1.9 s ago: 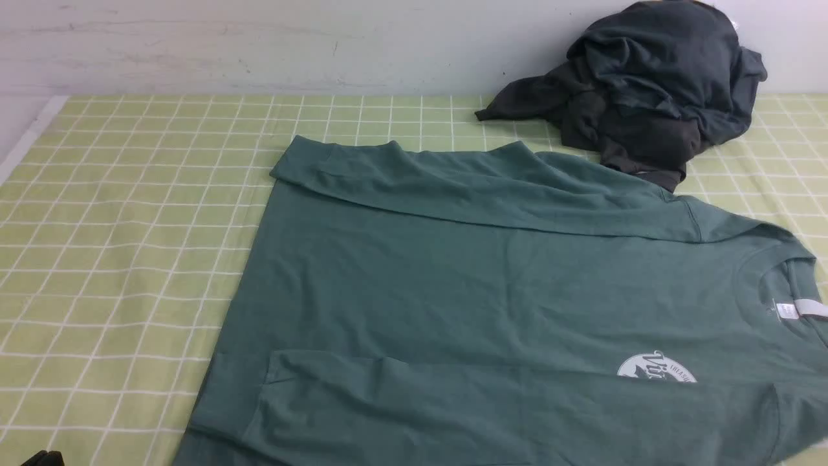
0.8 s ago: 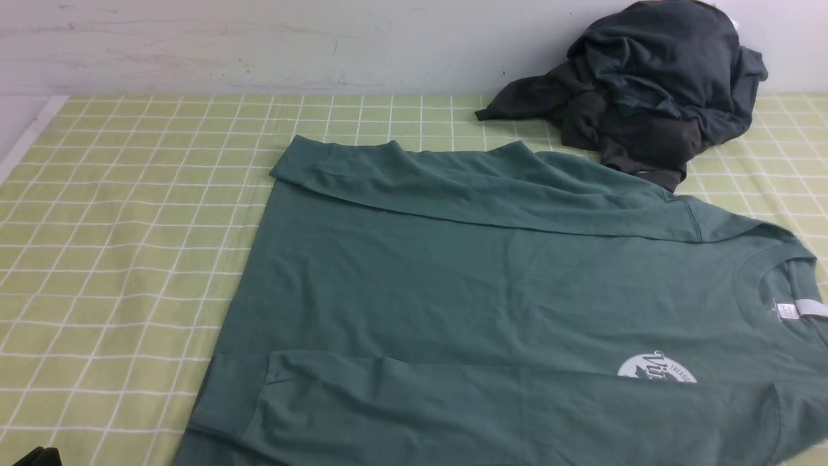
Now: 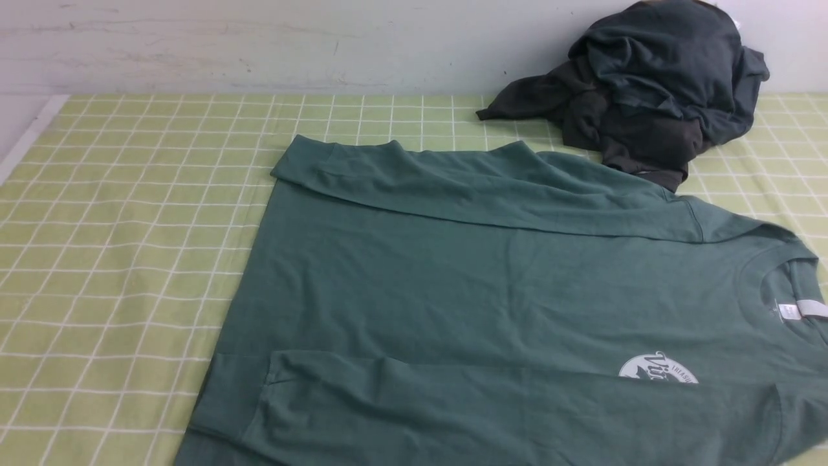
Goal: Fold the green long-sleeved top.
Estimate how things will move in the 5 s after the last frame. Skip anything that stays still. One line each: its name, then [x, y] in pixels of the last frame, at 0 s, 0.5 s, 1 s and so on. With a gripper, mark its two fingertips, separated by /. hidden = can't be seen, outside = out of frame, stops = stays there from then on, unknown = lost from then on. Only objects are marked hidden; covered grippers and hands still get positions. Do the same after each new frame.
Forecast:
robot's left gripper: outside [109, 253]/[109, 253] [208, 337]/[238, 342] [236, 355]/[241, 356] [237, 222]/[239, 222] [273, 200]/[280, 202] [264, 164]/[292, 163] [296, 170]/[298, 170] [298, 162]/[300, 162] [288, 153]/[291, 154] [242, 275]/[245, 276]
robot's right gripper: outside outside [706, 368]/[706, 368] [705, 362]/[705, 362] [704, 360]/[704, 360] [704, 357]/[704, 357] [700, 349]/[700, 349] [695, 349]/[695, 349] [695, 350]/[695, 350] [696, 357]/[696, 357] [696, 363]/[696, 363]

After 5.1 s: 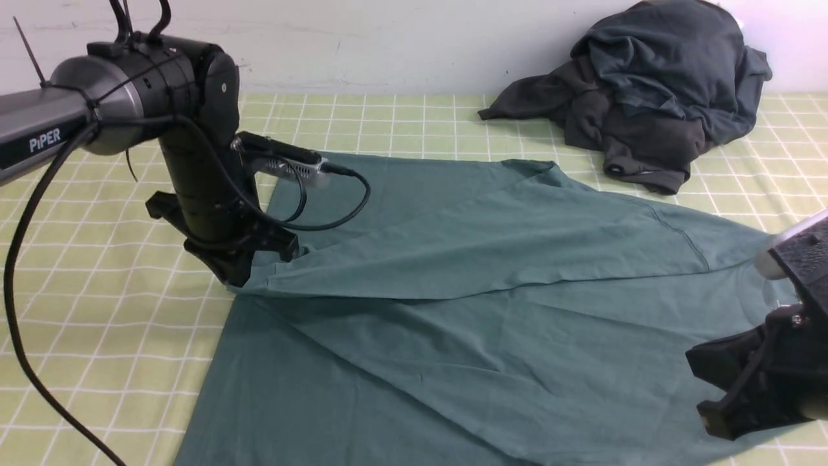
green long-sleeved top: [492, 325] [492, 325] [492, 325] [492, 325] [498, 320] [499, 318] [499, 317] [511, 290] [489, 237] [515, 230] [515, 229]
robot's left gripper: [240, 283]/[243, 284] [208, 321]/[240, 331] outside outside [206, 441]/[206, 442] [207, 445]/[208, 445] [212, 450]/[212, 450] [225, 331]/[225, 331] [262, 126]/[262, 126] [318, 147]/[318, 147] [272, 127]/[304, 131]
robot's right gripper: [696, 363]/[696, 363] [698, 379]/[698, 379] [690, 391]/[690, 391] [677, 396]/[677, 396] [680, 368]/[680, 368] [742, 451]/[733, 416] [744, 448]/[739, 434] [759, 373]/[759, 372] [716, 207]/[717, 206] [689, 193]/[690, 192] [673, 168]/[687, 158]

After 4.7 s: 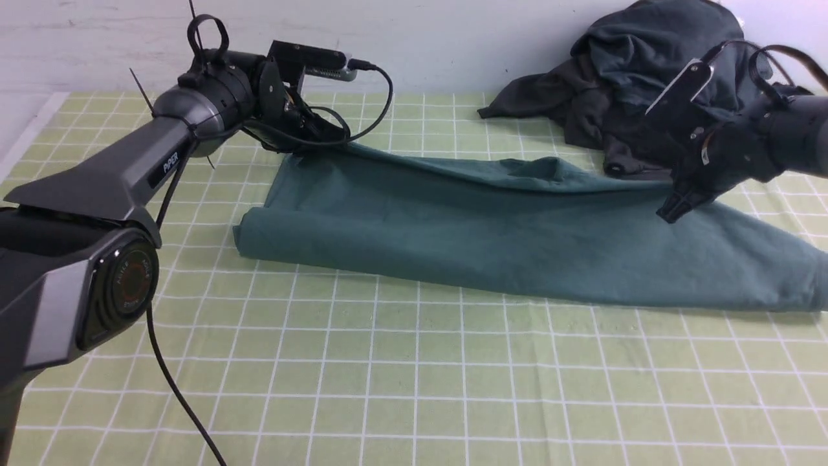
green long-sleeved top: [515, 230] [515, 228] [515, 226] [515, 225] [515, 225] [527, 226] [532, 221] [513, 208] [479, 227] [468, 233] [468, 233]
robot's left gripper: [309, 146]/[321, 148] [251, 52]/[284, 59] outside [78, 276]/[100, 282] [104, 327]/[104, 327] [113, 327]/[113, 327] [109, 366]/[109, 366] [117, 380]/[117, 380] [125, 388]/[125, 388] [128, 386]/[128, 386] [127, 379]/[127, 379]
robot's right gripper: [684, 188]/[689, 182] [575, 189]/[577, 188] [531, 154]/[531, 154] [722, 93]/[725, 93] [787, 279]/outside [781, 298]/[799, 301] outside [447, 86]/[449, 85] [332, 193]/[356, 174] [388, 205]/[393, 202] [315, 196]/[318, 194]

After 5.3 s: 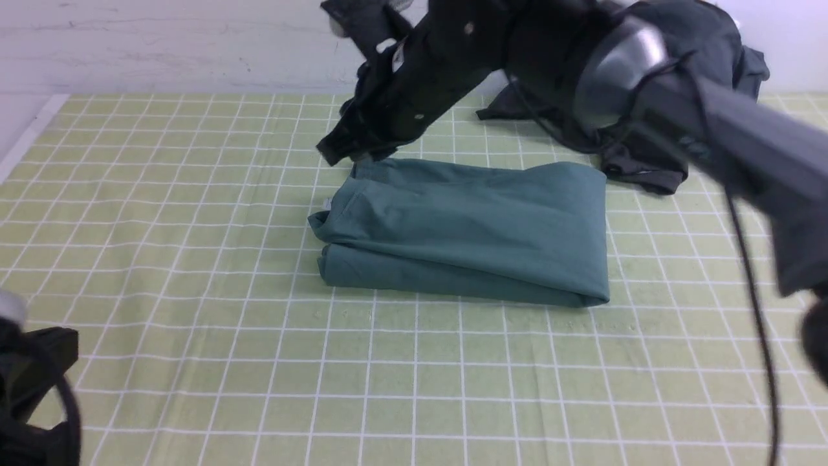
robot's left gripper: [70, 346]/[70, 346] [33, 392]/[33, 392] [46, 408]/[46, 408] [46, 408]/[46, 408] [48, 413]/[48, 413] [49, 415]/[49, 415] [49, 415]/[49, 415] [32, 439]/[32, 439] outside stops
robot's right gripper: [353, 154]/[364, 147] [606, 159]/[617, 150] [672, 319]/[672, 319] [681, 458]/[681, 458] [812, 445]/[812, 445] outside stops

